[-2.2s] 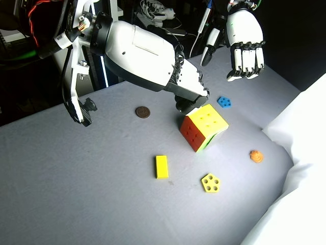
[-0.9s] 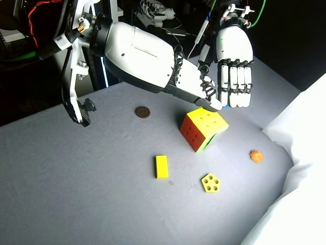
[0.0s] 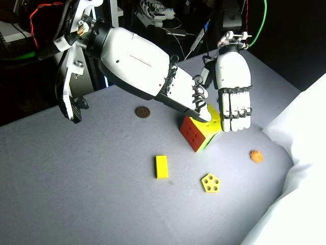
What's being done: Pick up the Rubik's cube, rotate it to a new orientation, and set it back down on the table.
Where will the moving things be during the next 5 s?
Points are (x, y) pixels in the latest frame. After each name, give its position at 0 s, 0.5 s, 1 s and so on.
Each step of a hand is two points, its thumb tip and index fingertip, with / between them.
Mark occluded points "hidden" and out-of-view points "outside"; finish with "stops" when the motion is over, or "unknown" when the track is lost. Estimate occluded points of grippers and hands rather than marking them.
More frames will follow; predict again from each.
Rubik's cube: (203, 128) (203, 128) (203, 128) (203, 128) (203, 128) (203, 128) (202, 125) (204, 117) (205, 109) stops
left robot hand: (163, 91)/(206, 100) (162, 92)/(205, 101) (158, 94)/(199, 103) (166, 86)/(206, 93) (165, 86)/(204, 95) (163, 88)/(203, 97) (159, 90)/(201, 99) (158, 86)/(200, 94) (157, 82)/(200, 89) (155, 79)/(197, 86) (152, 76)/(194, 83)
right robot hand: (199, 92)/(226, 131) (199, 99)/(227, 137) (200, 106)/(223, 142) (201, 108)/(223, 144) (201, 109)/(223, 147) (201, 108)/(221, 147) (200, 104)/(220, 143) (198, 96)/(221, 134) (197, 89)/(222, 125) (196, 87)/(222, 123) (195, 87)/(222, 123)

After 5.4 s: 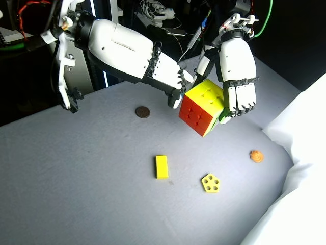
Rubik's cube: (205, 107) (206, 107) (208, 107) (209, 107) (210, 108) (211, 108) stops
left robot hand: (150, 75)/(192, 81) (151, 80)/(189, 87) (154, 82)/(191, 87) (158, 86)/(195, 90) (160, 89)/(196, 93) (159, 90)/(195, 94) (160, 91)/(195, 95) (164, 88)/(200, 92) (165, 91)/(202, 96) (165, 94)/(202, 99) (164, 94)/(201, 98)
right robot hand: (194, 87)/(222, 122) (195, 88)/(224, 123) (195, 89)/(225, 123) (196, 89)/(227, 124) (197, 89)/(228, 124) (198, 89)/(228, 124) stops

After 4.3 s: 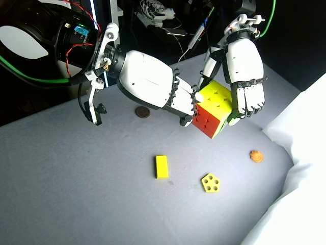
Rubik's cube: (213, 108) (213, 108) (214, 108) (215, 108) (217, 109) (220, 109) (221, 109) (218, 108) (217, 108) (219, 109) (224, 108)
left robot hand: (166, 94)/(203, 100) (165, 94)/(201, 98) (164, 95)/(199, 98) (162, 98)/(196, 101) (164, 102)/(195, 104) (168, 105)/(197, 106) (167, 111)/(195, 117) (163, 108)/(192, 113) (159, 100)/(190, 107) (169, 99)/(198, 103) (169, 105)/(197, 109)
right robot hand: (200, 90)/(230, 125) (200, 90)/(230, 125) (200, 91)/(231, 125) (201, 92)/(232, 125) (202, 93)/(235, 125) (204, 94)/(238, 125) (205, 94)/(239, 124) (202, 93)/(235, 124) (201, 93)/(234, 125) (203, 93)/(236, 125) (206, 94)/(242, 124)

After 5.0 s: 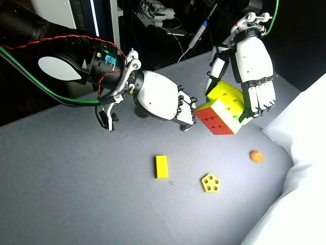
Rubik's cube: (224, 108) (226, 109) (228, 109) (229, 109) (229, 108) (221, 108) (213, 109) (205, 110) (201, 112) (200, 113) (199, 114)
left robot hand: (169, 105)/(197, 109) (175, 103)/(203, 106) (177, 106)/(205, 109) (179, 109)/(206, 112) (179, 108)/(206, 111) (183, 77)/(216, 83) (183, 65)/(221, 73) (188, 66)/(225, 81) (189, 67)/(226, 84) stops
right robot hand: (206, 94)/(242, 124) (208, 95)/(244, 124) (210, 95)/(247, 124) (212, 96)/(250, 124) (211, 95)/(249, 123) (206, 94)/(241, 123) (198, 94)/(230, 124) (191, 96)/(220, 125) (187, 98)/(214, 126) stops

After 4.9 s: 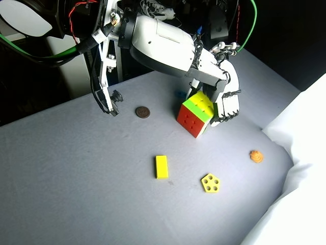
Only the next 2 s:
left robot hand: (189, 67)/(226, 83) (189, 67)/(226, 83) (187, 68)/(223, 84) (178, 82)/(212, 91) (179, 82)/(220, 89)
right robot hand: (187, 99)/(212, 126) (187, 100)/(220, 131) (182, 95)/(222, 126) (194, 84)/(241, 117) (205, 77)/(260, 103)

